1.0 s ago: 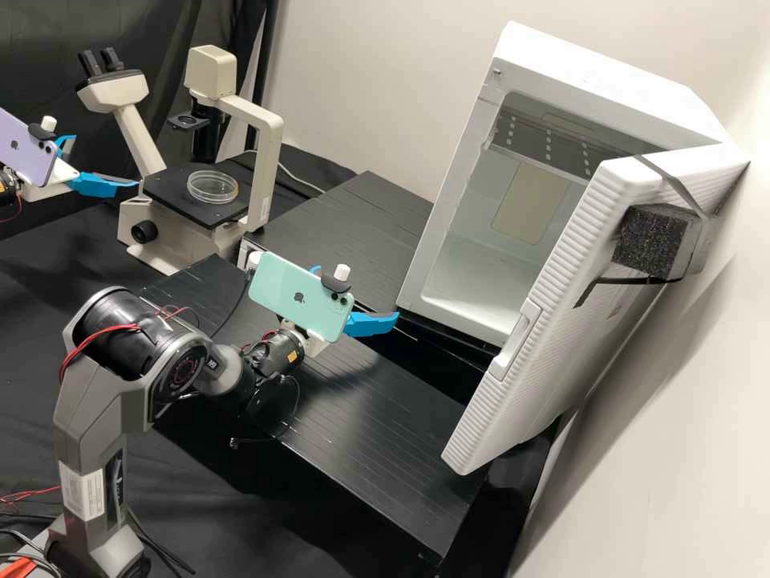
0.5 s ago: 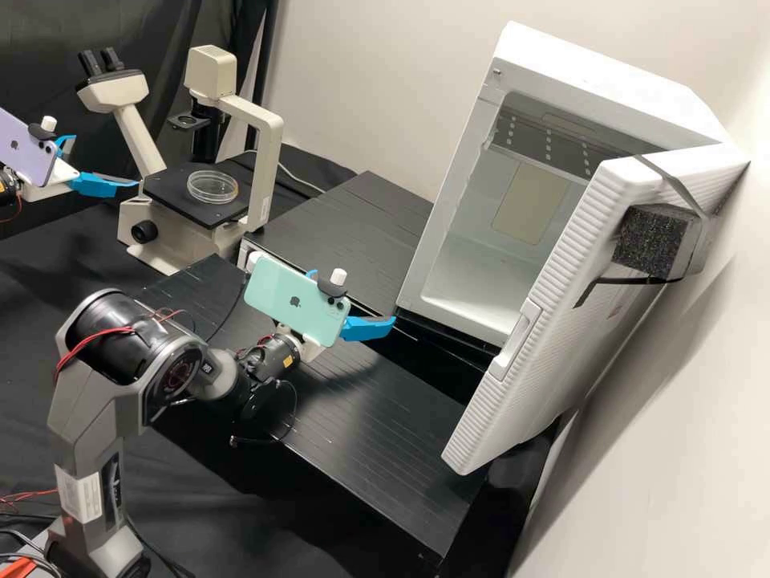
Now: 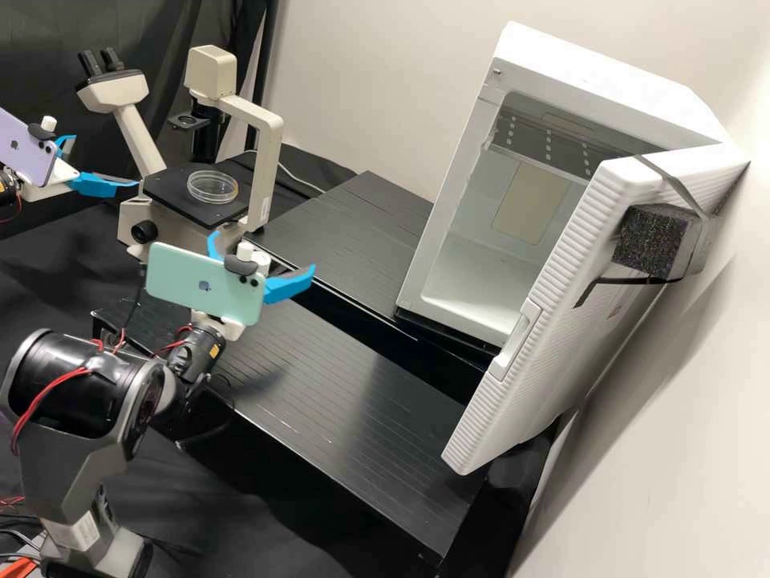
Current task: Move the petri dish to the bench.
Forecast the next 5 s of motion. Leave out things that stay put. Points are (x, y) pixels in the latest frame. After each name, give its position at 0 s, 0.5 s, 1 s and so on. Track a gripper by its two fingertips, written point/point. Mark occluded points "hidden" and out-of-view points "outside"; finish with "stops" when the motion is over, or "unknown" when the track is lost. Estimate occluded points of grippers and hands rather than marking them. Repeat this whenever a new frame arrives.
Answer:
robot's right gripper: (314, 273)/(211, 236) (260, 209)/(148, 184) (251, 192)/(145, 166) (248, 195)/(151, 175) (248, 200)/(156, 170) (249, 199)/(160, 170) (248, 199)/(161, 172) (244, 200)/(176, 179) (238, 197)/(181, 180) stops

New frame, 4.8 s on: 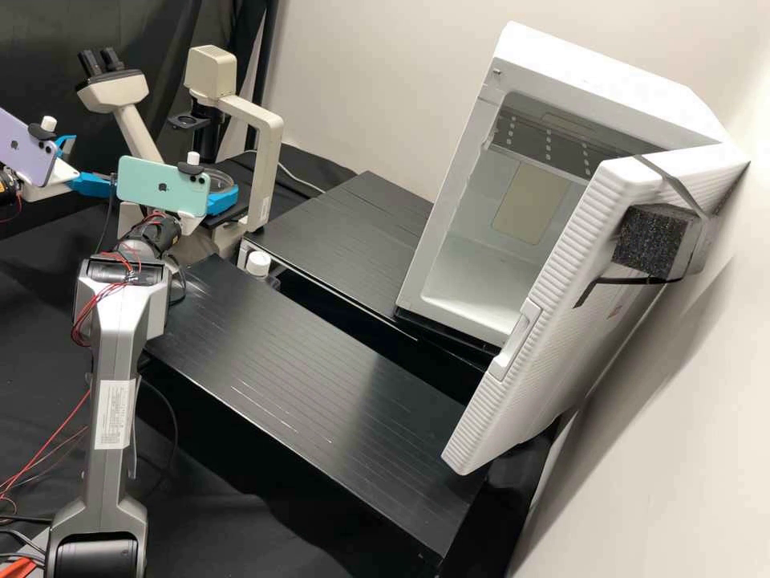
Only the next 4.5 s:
clear petri dish: (209, 184) (212, 189) (223, 189) (249, 231) (276, 273) (302, 314) (309, 336) (315, 355) stops
robot's right gripper: (236, 198)/(179, 181) (237, 204)/(179, 186) (250, 196)/(188, 174) (246, 194)/(176, 176) (281, 253)/(213, 233) (326, 320)/(268, 294) (341, 363)/(286, 328) (338, 368)/(284, 331) (346, 382)/(267, 325) (343, 379)/(263, 322)

